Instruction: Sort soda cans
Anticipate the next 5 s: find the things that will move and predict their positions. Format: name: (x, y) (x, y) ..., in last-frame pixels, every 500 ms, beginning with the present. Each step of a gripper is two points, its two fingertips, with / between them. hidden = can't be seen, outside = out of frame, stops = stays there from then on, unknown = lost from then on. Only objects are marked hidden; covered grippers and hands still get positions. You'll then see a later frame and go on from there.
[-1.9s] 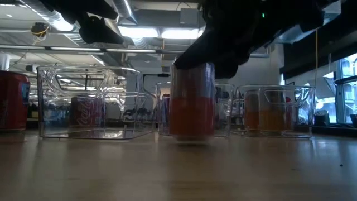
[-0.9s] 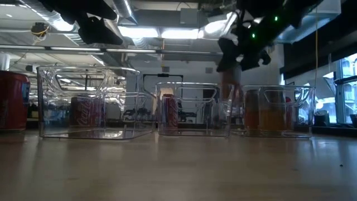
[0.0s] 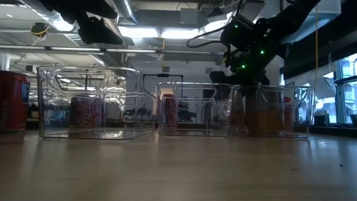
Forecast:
robot's left gripper: (122, 42)/(116, 19) (122, 43)/(116, 19) (121, 44)/(116, 19) (122, 42)/(120, 13) (109, 30)/(103, 4) (6, 13)/outside outside outside outside outside outside
robot's right gripper: (219, 100)/(234, 99) (217, 103)/(236, 101) (220, 84)/(238, 83) (216, 55)/(230, 63) (211, 13)/(214, 37) (197, 35)/(202, 58) (195, 37)/(199, 60) (196, 37)/(199, 60) stops

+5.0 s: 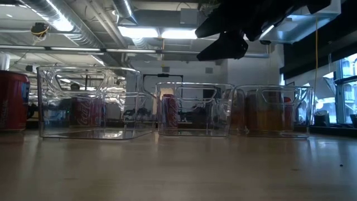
yellow-orange and white can: hidden hidden hidden hidden (80, 84) (113, 87) (119, 88) (126, 90) (129, 85) (104, 90) (104, 90)
robot's left gripper: outside outside outside (40, 49)/(16, 18) (88, 82)/(73, 62) (117, 81)/(108, 62) (131, 78)/(126, 60) (148, 78)/(147, 62) (151, 77)/(150, 59) (148, 67)/(145, 42) (112, 20)/outside
robot's right gripper: (196, 34)/(199, 58) (198, 32)/(199, 56) outside/(215, 41) (236, 20)/(232, 63) (211, 57)/(213, 77) (170, 90)/(171, 91) (153, 115)/(153, 115) (156, 125)/(156, 125) (155, 126)/(156, 126) (157, 105)/(163, 110) outside/(151, 29)

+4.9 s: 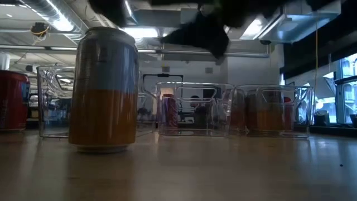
yellow-orange and white can: (104, 90) (104, 90) (104, 90) (113, 92) (127, 68) (211, 20) (242, 63) (249, 89) (247, 106) (246, 109) (246, 109)
robot's left gripper: (124, 27)/outside (59, 40)/(29, 9) (81, 71)/(65, 45) (101, 70)/(89, 46) (94, 53)/(77, 16) (91, 43)/(72, 3) (97, 46)/(83, 11) (99, 46)/(87, 12) (101, 46)/(90, 12) (101, 46)/(90, 13) (102, 47)/(92, 15)
robot's right gripper: (150, 8)/(160, 42) outside/(125, 29) (92, 29)/(122, 60) (86, 48)/(118, 73) (106, 24)/(129, 49) outside/(203, 7) (226, 50)/(238, 51) (235, 74)/(251, 76) (233, 87)/(249, 89) (229, 93)/(251, 95) (223, 58)/(242, 64)

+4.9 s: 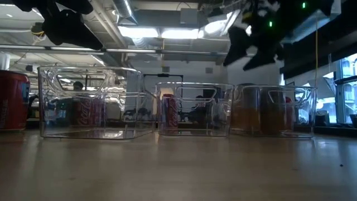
red-orange can with blue logo: (284, 113) (284, 113) (284, 113) (284, 113) (284, 113) hidden hidden hidden (252, 83) (218, 62) (200, 68)
robot's left gripper: (101, 47)/(91, 14) (115, 35)/(110, 7) (132, 47)/(135, 32) (134, 57)/(136, 46) (132, 59)/(132, 48) stops
robot's right gripper: (224, 65)/(243, 70) (225, 33)/(241, 37) (243, 60)/(260, 58) (264, 84)/(282, 79) (267, 96)/(285, 91) (271, 108)/(289, 100) (271, 109)/(287, 103) (273, 107)/(285, 102) (257, 81)/(269, 78) (216, 52)/(226, 54) (200, 52)/(206, 55)

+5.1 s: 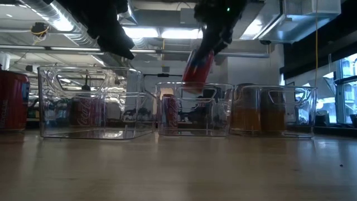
red-orange can with blue logo: (198, 71) (200, 103) (200, 110) stops
red Coca-Cola can: (170, 112) (170, 112) (170, 112) (170, 112) (170, 112) (170, 112) (170, 112) (170, 112) (170, 112) (170, 112) (170, 96)
robot's left gripper: (133, 58)/(132, 48) (133, 58)/(132, 48) (133, 58)/(132, 48) (133, 58)/(132, 49) (132, 59)/(131, 49) (132, 59)/(131, 48) (121, 48)/(118, 33) (111, 43)/(110, 29) stops
robot's right gripper: (200, 59)/(206, 61) (200, 96)/(206, 91) (199, 102)/(205, 97) (199, 99)/(206, 93) (189, 76)/(198, 73) (176, 67)/(187, 68) (167, 60)/(181, 63) (161, 60)/(176, 63) (161, 93)/(176, 98) (161, 101)/(176, 104) (164, 91)/(175, 94)

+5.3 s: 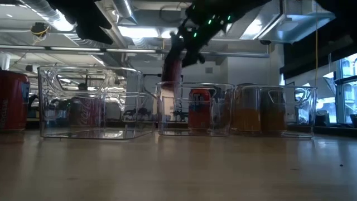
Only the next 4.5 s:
red Coca-Cola can: (171, 73) (174, 76) (174, 93) (174, 102) (173, 104) (167, 71) (143, 71) (136, 89) (139, 104) (140, 107)
robot's left gripper: (112, 43)/(111, 29) (112, 43)/(111, 30) (113, 42)/(111, 29) (114, 43)/(113, 29) (114, 44)/(113, 30) (114, 44)/(113, 31) (112, 47)/(111, 33) (108, 50)/(107, 37) stops
robot's right gripper: (167, 62)/(176, 68) (168, 57)/(178, 63) (168, 78)/(179, 83) (166, 92)/(177, 95) (166, 91)/(177, 95) (162, 57)/(172, 64) (132, 39)/(142, 49) (131, 72)/(142, 77) (134, 86)/(145, 89) (132, 93)/(145, 96)

